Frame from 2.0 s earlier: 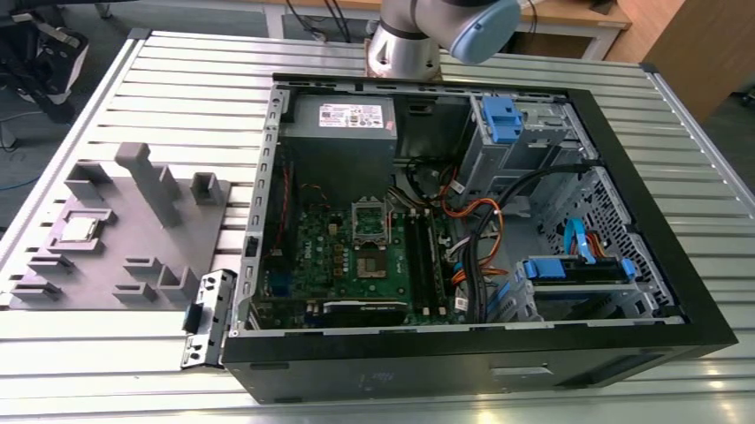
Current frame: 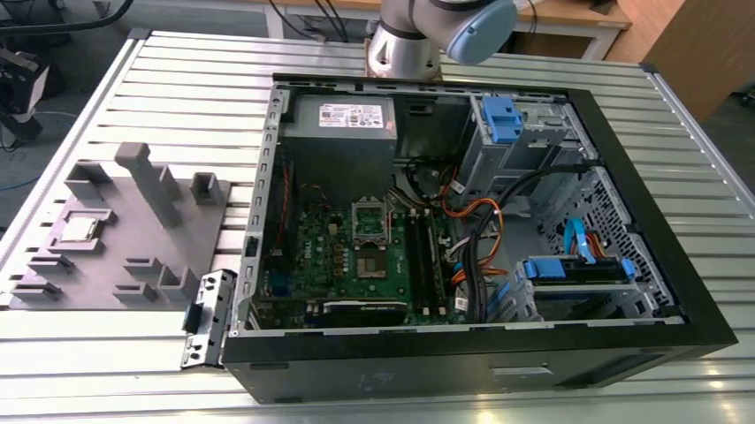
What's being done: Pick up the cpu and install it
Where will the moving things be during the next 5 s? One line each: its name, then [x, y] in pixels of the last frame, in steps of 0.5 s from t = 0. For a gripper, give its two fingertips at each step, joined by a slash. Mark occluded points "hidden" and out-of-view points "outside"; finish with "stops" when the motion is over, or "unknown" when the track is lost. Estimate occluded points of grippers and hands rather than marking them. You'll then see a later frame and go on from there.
gripper: [36, 150]/[35, 150] [34, 157]/[33, 157] [38, 164]/[37, 164] [41, 171]/[41, 171] [41, 182]/[40, 182] [41, 193]/[41, 193] [45, 201]/[44, 201] [47, 204]/[47, 203] stops

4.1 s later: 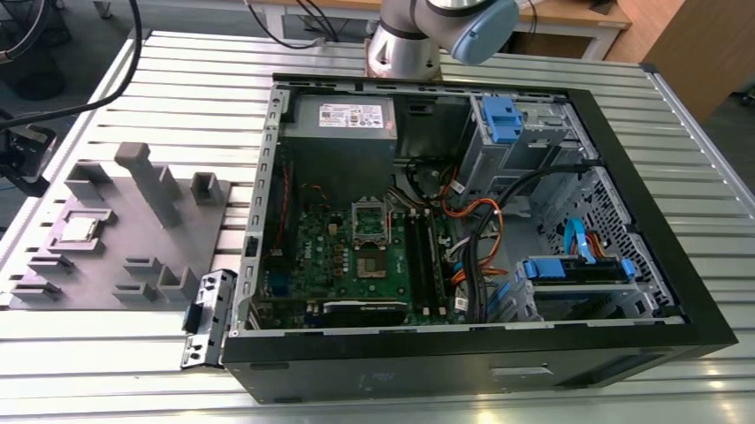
gripper: [48, 204]/[47, 204] [48, 204]/[47, 204] [51, 208]/[51, 208] [55, 212]/[55, 212] [60, 216]/[60, 216] [61, 218]/[61, 218] [62, 218]/[61, 218] [63, 219]/[62, 219] [67, 223]/[67, 223] stops

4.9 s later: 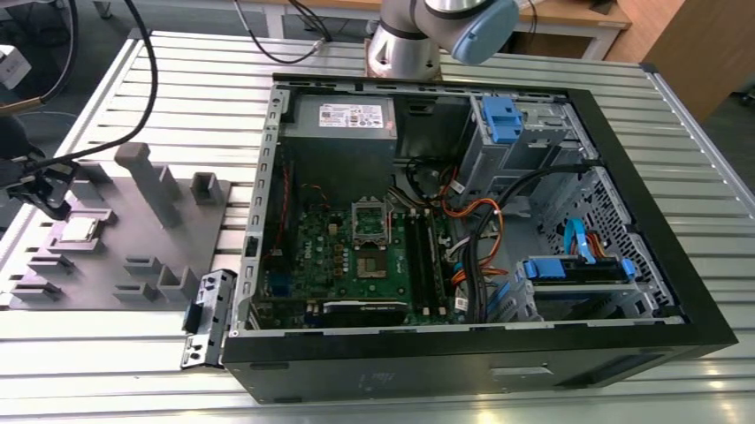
gripper: [70, 226]/[70, 226] [70, 226]/[70, 226] [75, 226]/[65, 226] [82, 226]/[57, 225] [90, 225]/[46, 223] [91, 226]/[47, 224] [95, 229]/[51, 228] stops

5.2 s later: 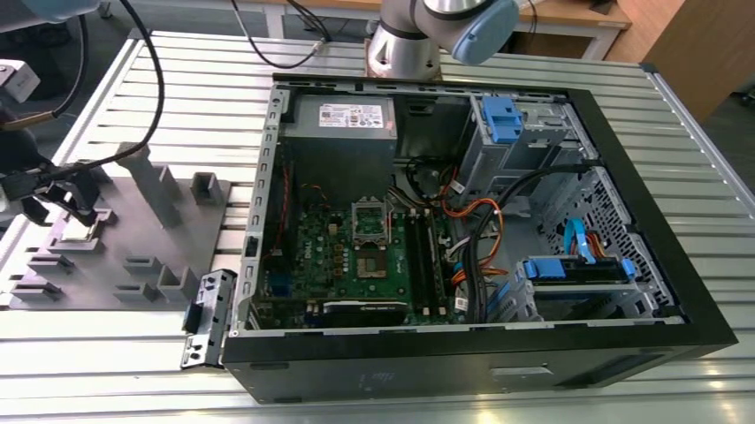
gripper: [98, 232]/[54, 231] [101, 234]/[57, 233] [103, 234]/[59, 235] [104, 235]/[59, 236] [104, 235]/[60, 236] [104, 235]/[60, 236] [106, 238]/[63, 239] [107, 239]/[64, 240] stops

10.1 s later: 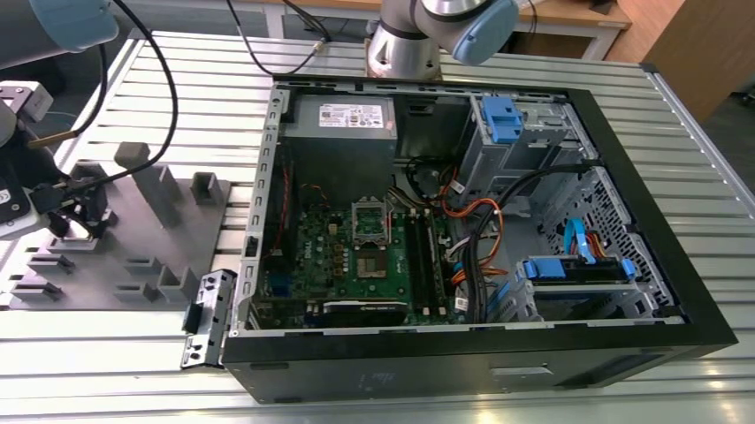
silver square CPU chip: [80, 228] [80, 228] [79, 227] [77, 226] [75, 223] [71, 220] [67, 216] [64, 213] stops
gripper: [105, 242]/[75, 243] [105, 242]/[75, 243] [103, 241]/[74, 242] [102, 239]/[72, 240] [100, 237]/[70, 238] [96, 233]/[65, 234] [91, 228]/[60, 229] [90, 227]/[59, 228] stops

